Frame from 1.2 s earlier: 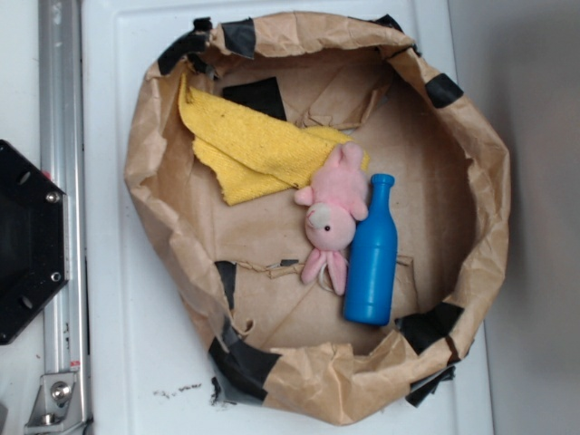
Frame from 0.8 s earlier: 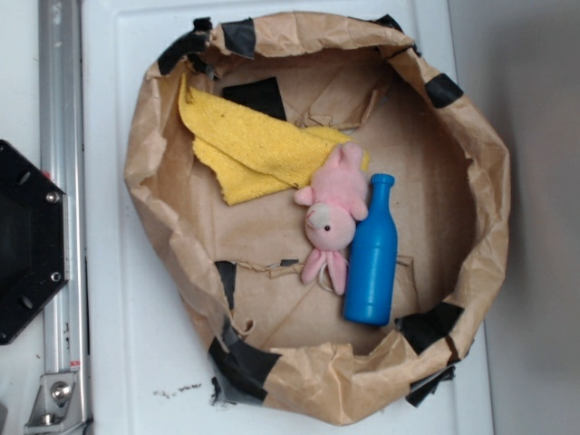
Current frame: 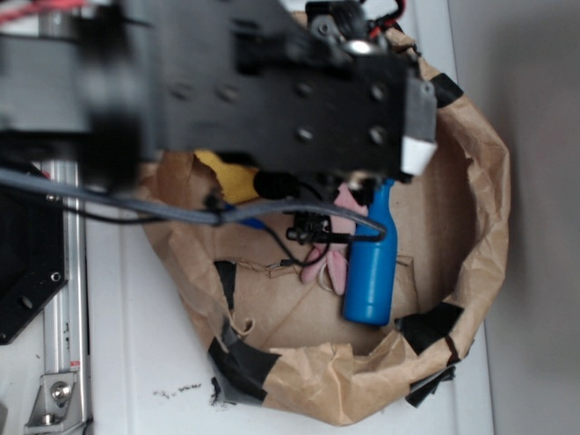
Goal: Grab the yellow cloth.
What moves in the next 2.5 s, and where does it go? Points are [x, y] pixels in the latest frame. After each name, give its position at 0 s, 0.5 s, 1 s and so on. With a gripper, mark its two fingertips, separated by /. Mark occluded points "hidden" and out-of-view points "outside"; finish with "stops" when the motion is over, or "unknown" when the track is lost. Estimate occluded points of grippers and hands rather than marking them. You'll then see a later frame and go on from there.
yellow cloth: [258, 148] [258, 148] [257, 147] [257, 147] [255, 147] [280, 154]
black robot gripper: [295, 77]/[276, 186] [294, 104]/[276, 205] [268, 104]/[251, 200] [243, 104]/[227, 194] [236, 127]/[228, 170] [265, 147]/[260, 167]

